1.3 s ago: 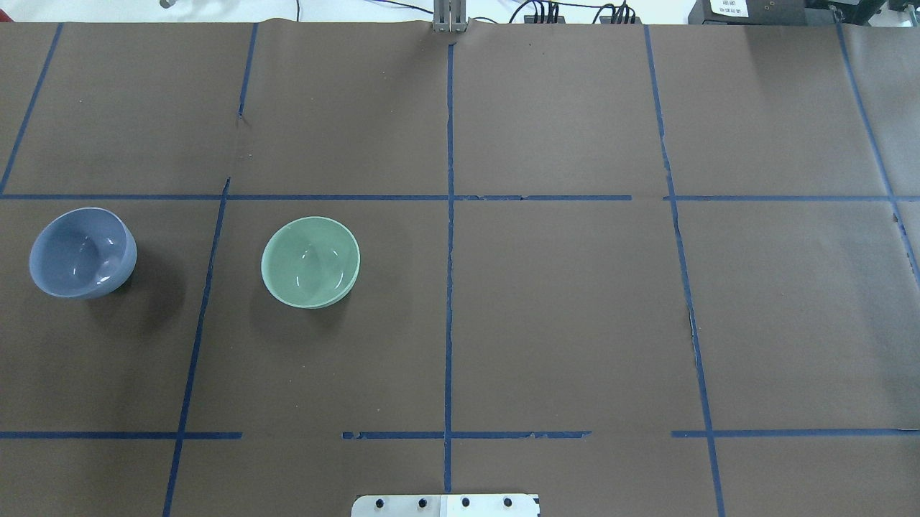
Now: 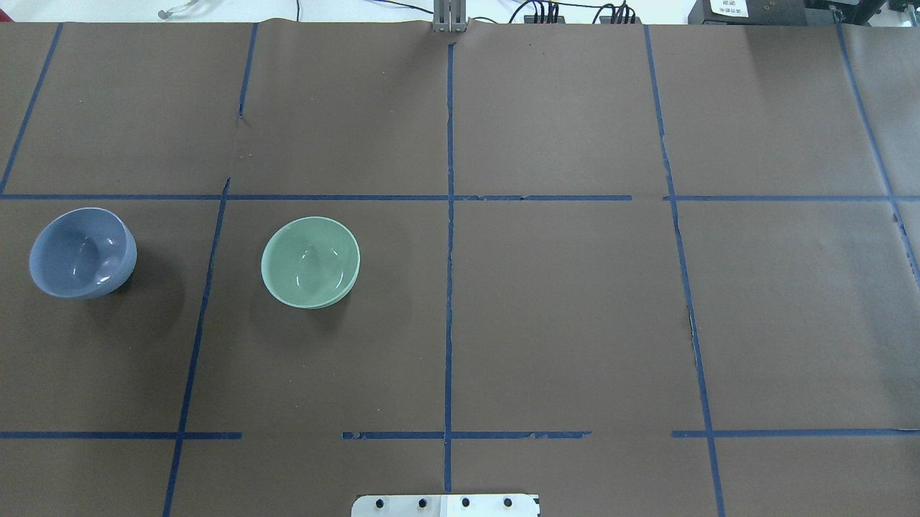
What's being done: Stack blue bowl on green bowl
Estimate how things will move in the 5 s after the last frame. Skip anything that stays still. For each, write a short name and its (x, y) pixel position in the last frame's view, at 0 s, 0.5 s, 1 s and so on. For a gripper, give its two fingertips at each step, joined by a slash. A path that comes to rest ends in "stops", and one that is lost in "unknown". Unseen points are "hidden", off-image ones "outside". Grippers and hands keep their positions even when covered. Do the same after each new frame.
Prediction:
blue bowl: (83, 253) (83, 253) (83, 253) (83, 259) (70, 254) (31, 212) (37, 183) (163, 208) (258, 226) (290, 236) (300, 245)
black robot gripper: outside (36, 237)/(4, 248) (72, 262)/(26, 267) (61, 268)/(39, 270) (38, 259)/(28, 261) outside (30, 207)/(20, 210) (123, 224)/(114, 226) (220, 243)/(212, 245) (254, 254)/(245, 255) (264, 254)/(247, 258)

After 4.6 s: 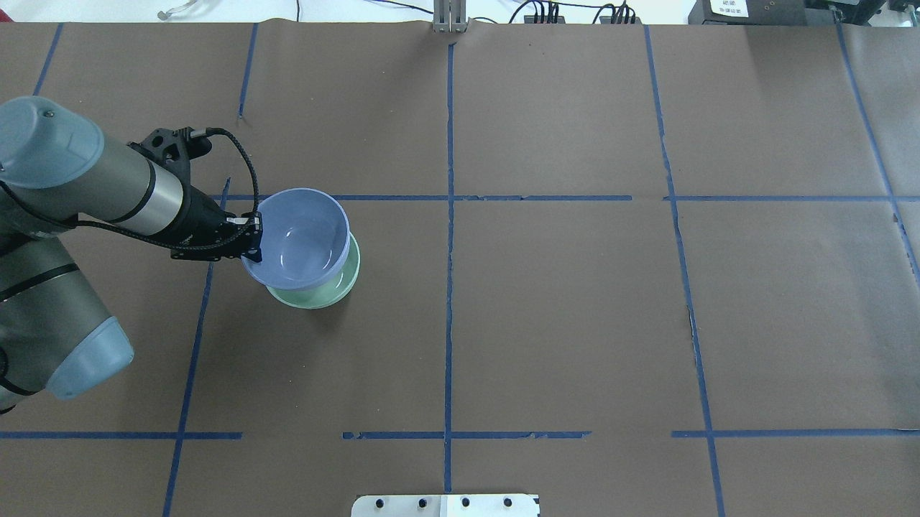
blue bowl: (296, 238) (301, 246) (305, 254) stops
black robot gripper: (260, 256)/(252, 257) (265, 254)/(246, 259) (269, 252)/(241, 261) (260, 232)/(222, 241) (188, 191)/(143, 197) (78, 158)/(32, 162) outside outside outside outside outside

